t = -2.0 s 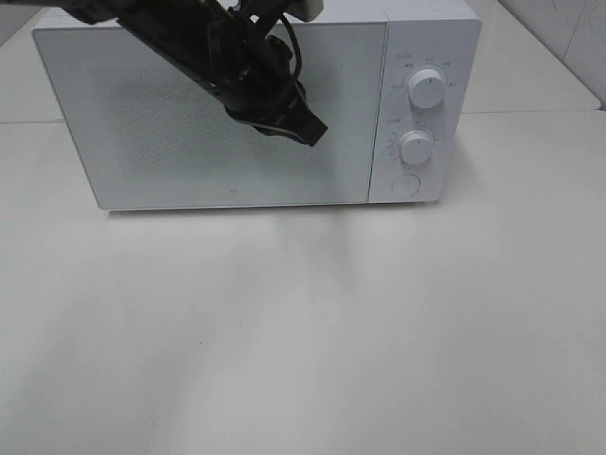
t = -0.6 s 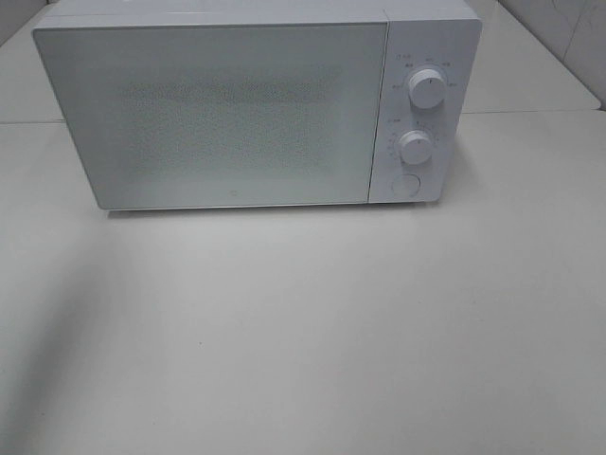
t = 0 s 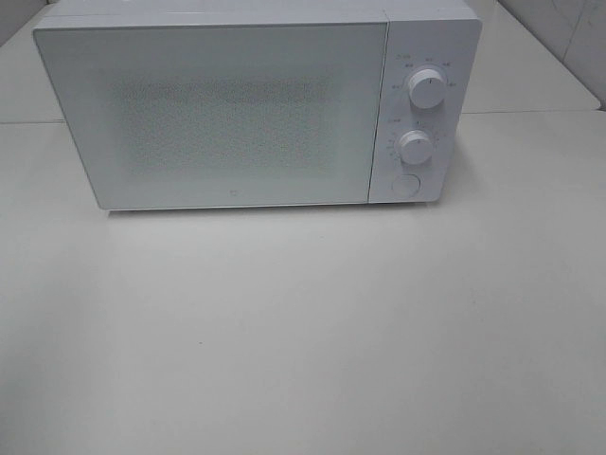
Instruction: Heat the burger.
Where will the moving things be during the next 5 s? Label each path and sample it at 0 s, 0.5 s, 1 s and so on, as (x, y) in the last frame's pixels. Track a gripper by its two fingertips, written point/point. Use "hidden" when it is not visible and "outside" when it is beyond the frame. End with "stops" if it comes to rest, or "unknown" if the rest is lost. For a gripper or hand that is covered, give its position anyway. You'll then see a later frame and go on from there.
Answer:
right gripper: outside outside outside outside outside outside (554, 88)/(585, 76) (507, 117)/(537, 111) (442, 148)/(467, 147) (408, 154)/(442, 154) (391, 155)/(433, 155)

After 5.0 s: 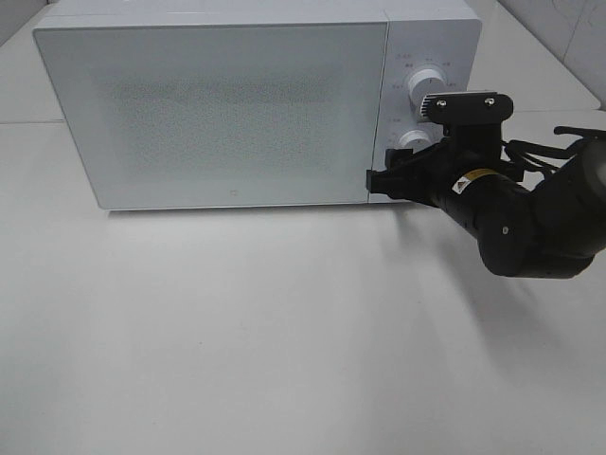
right gripper: (391, 155)/(433, 155) (398, 155)/(430, 153) (399, 147)/(429, 154) (406, 137)/(422, 162) (408, 131)/(416, 166) (408, 125)/(411, 169) (407, 123)/(408, 170) (400, 134)/(412, 164) (392, 144)/(416, 159) (400, 186)/(417, 185) (446, 224)/(470, 220)

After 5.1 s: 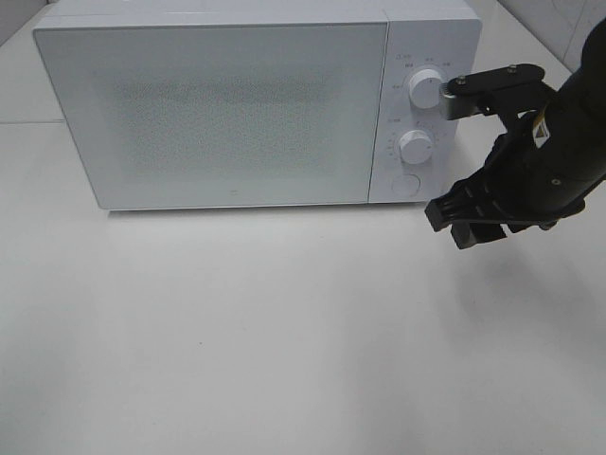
right gripper: (457, 230)/(483, 227) outside outside outside outside outside outside outside outside (578, 109)/(581, 105) (509, 121)/(518, 117)

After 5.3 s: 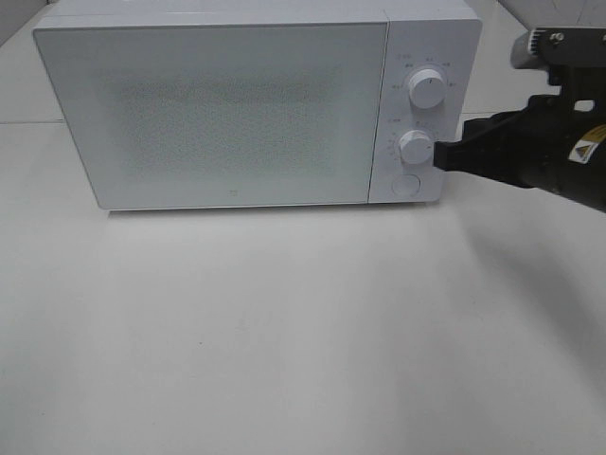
white microwave door: (220, 116) (220, 116) (220, 116) (220, 116) (220, 116) (220, 116) (220, 116) (220, 116) (204, 133) (179, 162) (154, 191)
right gripper: (468, 128)/(480, 125) (422, 173)/(431, 172) (419, 186)/(427, 190) (417, 175)/(422, 182) (412, 180)/(416, 186) (407, 185)/(410, 191) (400, 185)/(404, 191) stops

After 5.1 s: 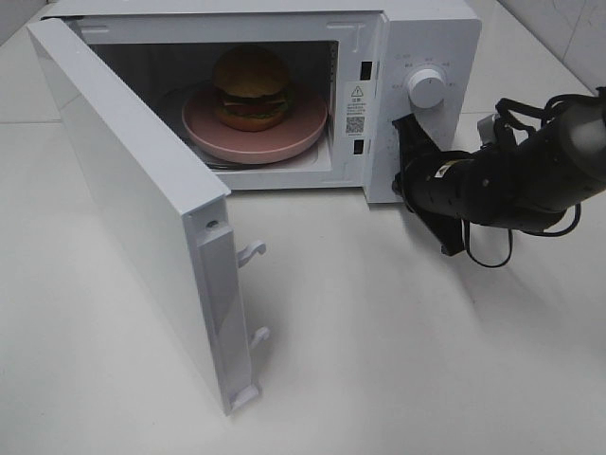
right gripper: (399, 182)/(402, 189) (394, 173)/(400, 179) (390, 164)/(398, 170) (373, 165)/(383, 164) (388, 209)/(398, 206) (409, 246)/(419, 241) (431, 245)/(440, 242) (392, 245)/(401, 245) (325, 223)/(334, 226) (258, 205)/(268, 203) (217, 190)/(226, 180)

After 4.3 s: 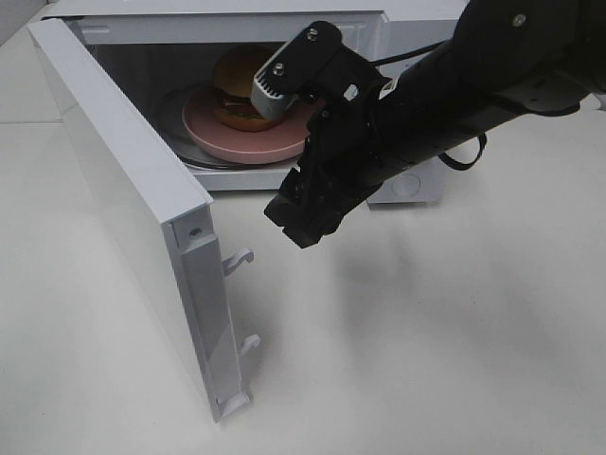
right gripper: (279, 210)/(289, 212) (227, 196)/(237, 189) (216, 182)/(223, 168) (214, 167)/(220, 148) (223, 156)/(229, 131) (228, 183)/(234, 149) (241, 177)/(246, 142) (251, 181)/(256, 144) (253, 175)/(258, 139) (251, 173)/(256, 141) (251, 169)/(255, 146)

